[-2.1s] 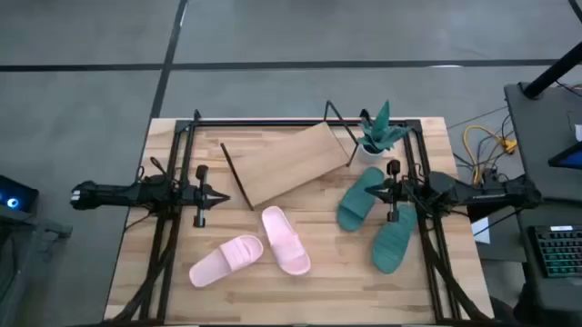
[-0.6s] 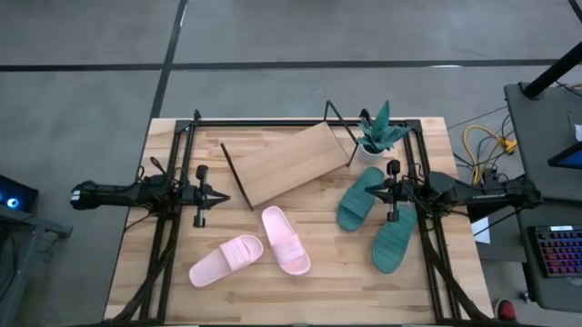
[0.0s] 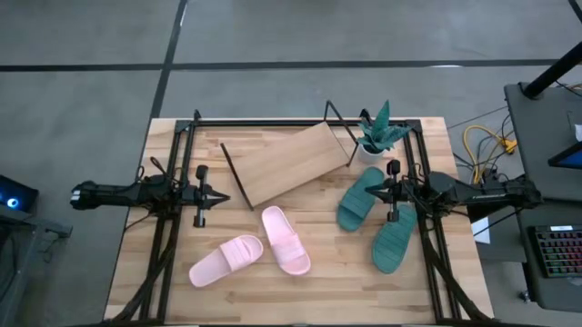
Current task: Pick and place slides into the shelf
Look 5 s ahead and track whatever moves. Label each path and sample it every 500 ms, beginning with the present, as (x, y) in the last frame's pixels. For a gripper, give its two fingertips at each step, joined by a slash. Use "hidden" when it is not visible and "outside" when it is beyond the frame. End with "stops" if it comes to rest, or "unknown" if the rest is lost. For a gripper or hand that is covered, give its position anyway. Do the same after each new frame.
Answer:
robot's left gripper: (229, 198)/(229, 199) (229, 198)/(229, 199) (229, 198)/(229, 199) (229, 198)/(229, 198) (229, 198)/(229, 199) (229, 198)/(229, 199) (225, 191)/(225, 191) (221, 202)/(220, 207) stops
robot's right gripper: (364, 190)/(364, 189) (364, 190)/(364, 189) (364, 190)/(364, 189) (364, 190)/(364, 189) (364, 190)/(364, 189) (364, 190)/(364, 189) (371, 185)/(371, 184) (366, 187)/(366, 171) (352, 190)/(352, 175) (350, 208)/(352, 194) (345, 221)/(348, 208)

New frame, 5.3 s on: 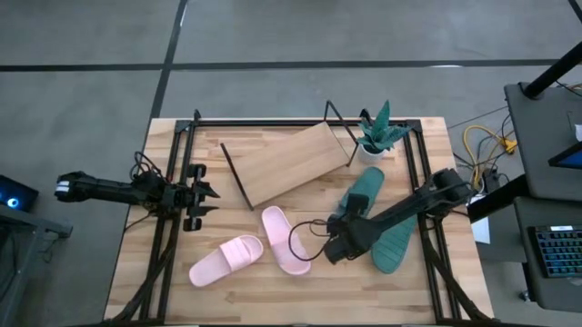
green slide sandal: (360, 199) (360, 197) (360, 198) (355, 203) (350, 208) (345, 205) (312, 195) (287, 186) (275, 178) (263, 170) (259, 173)
robot's right gripper: (349, 220)/(351, 208) (355, 212)/(357, 201) (355, 210)/(357, 202) (363, 205)/(363, 205) (358, 207)/(358, 207) (349, 205)/(350, 204) (315, 201)/(315, 200) (288, 191)/(288, 191) (281, 180)/(281, 180) (274, 175)/(274, 175) (267, 177)/(267, 176)

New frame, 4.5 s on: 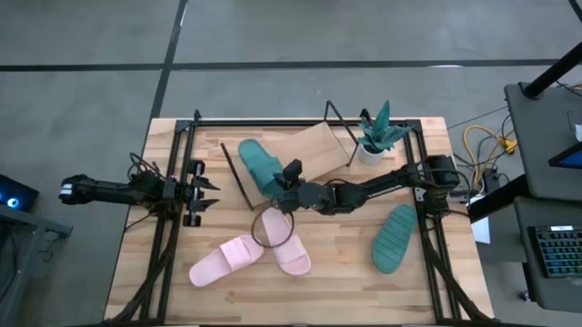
green slide sandal: (263, 170) (259, 173) (255, 176) stops
robot's right gripper: (274, 175)/(274, 175) (267, 177)/(267, 176) (264, 178)/(264, 178) (264, 180)/(264, 177) (263, 185)/(262, 176) (265, 186)/(264, 176) (261, 194)/(261, 182) (279, 193)/(278, 181) (327, 203)/(329, 190) (344, 243)/(347, 229) (360, 273)/(365, 259)

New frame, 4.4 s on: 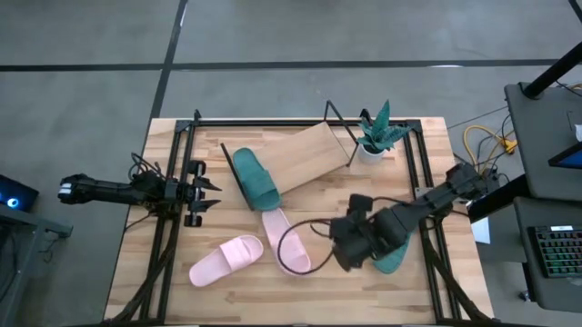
robot's right gripper: (342, 236)/(344, 222) (357, 268)/(361, 254) (364, 286)/(370, 273) (369, 279)/(376, 267) (362, 276)/(368, 264) (355, 266)/(359, 255) (363, 276)/(369, 265) (365, 277)/(369, 265) (352, 284)/(355, 271) (372, 291)/(372, 278) (382, 281)/(381, 270)

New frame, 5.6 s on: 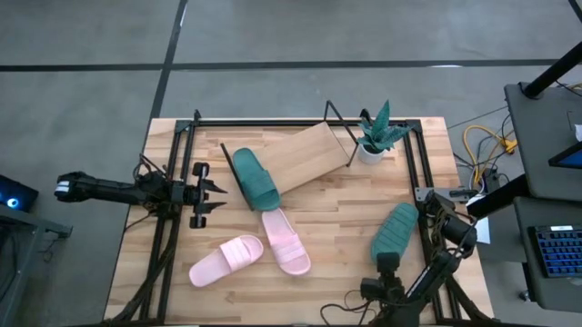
robot's right gripper: (382, 271)/(382, 261) (388, 272)/(387, 265) (389, 274)/(390, 268) (387, 283)/(387, 271) (394, 287)/(395, 277) (391, 286)/(395, 280) (393, 283)/(395, 281) (355, 268)/(357, 263) (347, 267)/(352, 255) (365, 269)/(370, 257) (364, 260)/(367, 248)

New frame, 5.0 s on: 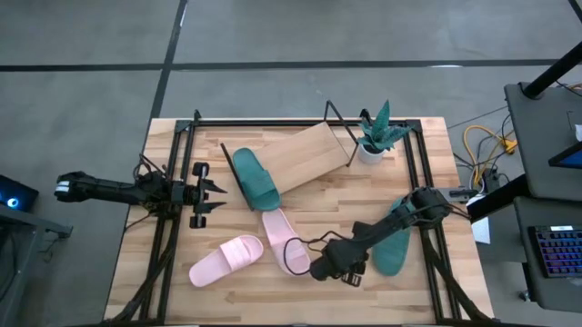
green slide sandal: (394, 236) (394, 236) (395, 235) (396, 234) (400, 231) (403, 229) stops
robot's right gripper: (364, 260)/(367, 248) (372, 264)/(380, 255) (374, 261)/(384, 255) (371, 252)/(381, 247) (380, 248)/(390, 243) (391, 249)/(395, 246) (396, 253)/(396, 253) (385, 253)/(389, 250) (375, 244)/(381, 239) (365, 224)/(369, 218) (374, 241)/(378, 235)

